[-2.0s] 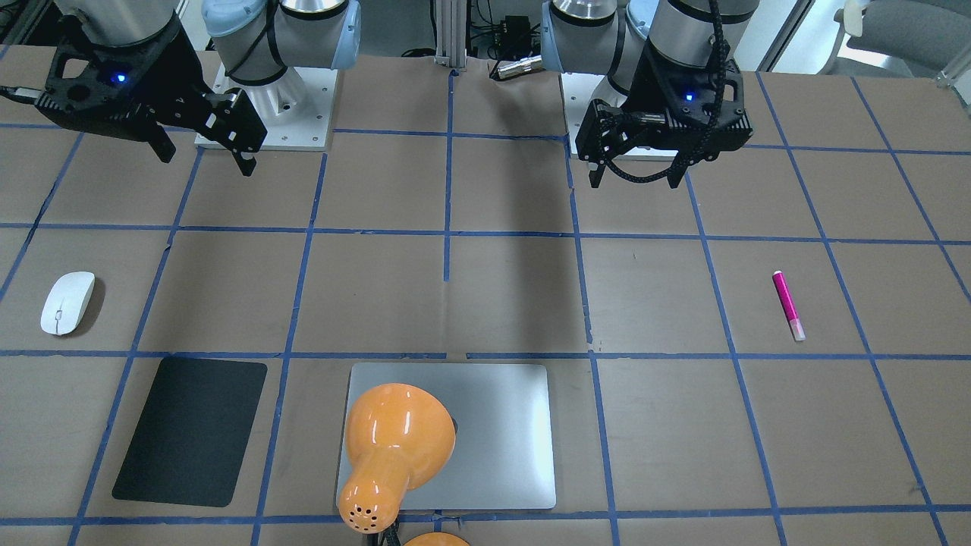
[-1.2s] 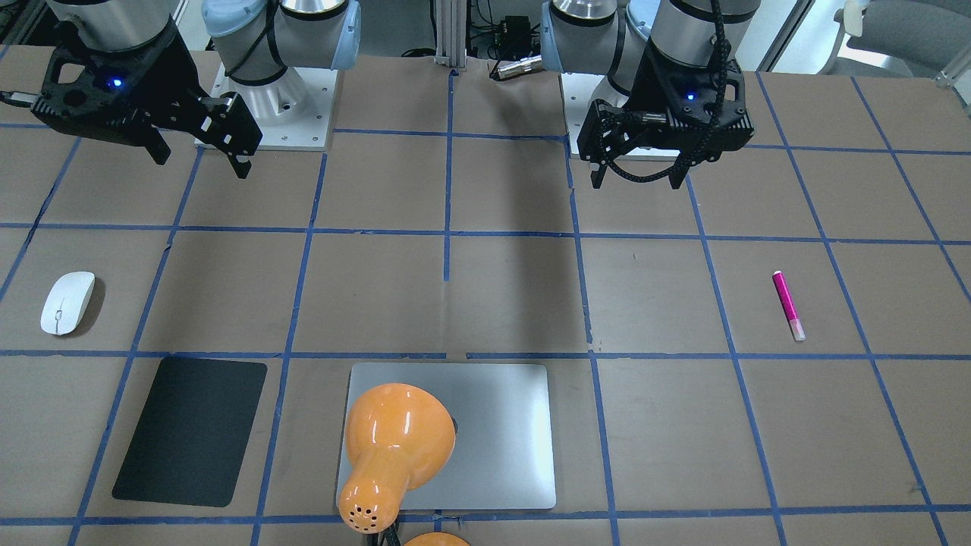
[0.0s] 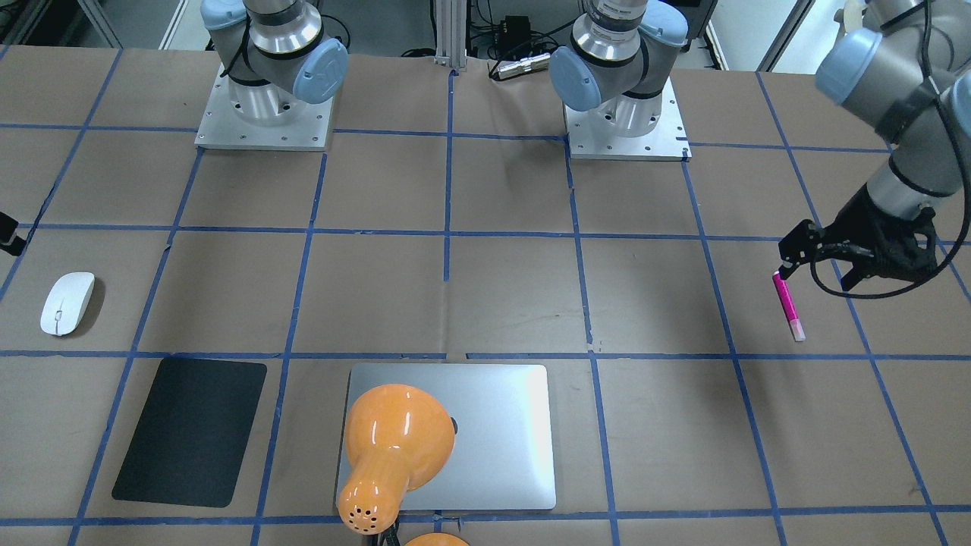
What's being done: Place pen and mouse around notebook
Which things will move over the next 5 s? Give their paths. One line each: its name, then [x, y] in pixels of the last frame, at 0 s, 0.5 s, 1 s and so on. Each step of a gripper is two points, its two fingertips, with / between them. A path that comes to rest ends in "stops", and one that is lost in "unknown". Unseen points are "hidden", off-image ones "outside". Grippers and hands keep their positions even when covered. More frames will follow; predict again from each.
pink pen: [787, 305] [787, 305] [787, 305] [743, 302] [691, 299] [617, 294] [536, 289] [497, 288] [458, 287] [445, 287] [445, 287]
robot's left gripper: [834, 293]/[778, 283] [817, 310]/[768, 304] [800, 310]/[774, 309] [785, 306]/[777, 306] [744, 303]/[736, 305] [620, 300]/[613, 305] [519, 282]/[515, 289] [466, 278]/[463, 286] [452, 282]/[449, 290] [460, 280]/[450, 304] [523, 260]/[485, 297]
robot's right gripper: [19, 254]/outside [35, 284]/outside [56, 303]/outside [75, 316]/[18, 312] [83, 315]/[29, 311] [96, 310]/[43, 307] [100, 309]/[47, 305] [102, 308]/[50, 305] [96, 309]/[49, 306] [96, 309]/[53, 306] [91, 309]/[56, 307]

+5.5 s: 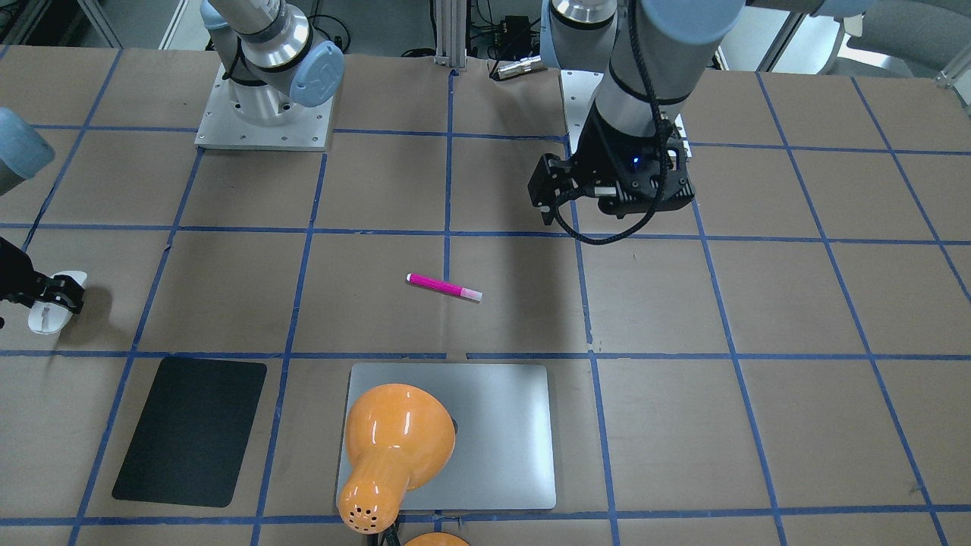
white computer mouse: [56, 302] [80, 340] [121, 391] [161, 440] [171, 440] [181, 440] [190, 440] stops
robot's left gripper: [612, 214]/[547, 221] [655, 209]/[583, 199] [677, 194]/[603, 190] [680, 185]/[606, 182] [680, 181]/[606, 179] [680, 179]/[606, 176] [680, 176]/[606, 173] [678, 178]/[604, 175] [692, 182]/[619, 180] stops
robot's right gripper: [80, 308]/[45, 306] [74, 330]/[35, 328] [123, 388]/[82, 384] [181, 446]/[142, 438] [208, 445]/[172, 437] [211, 444]/[169, 436] [207, 425]/[144, 417] [207, 309]/[137, 302] [221, 191]/[147, 184] [232, 183]/[159, 177] [247, 178]/[174, 173]

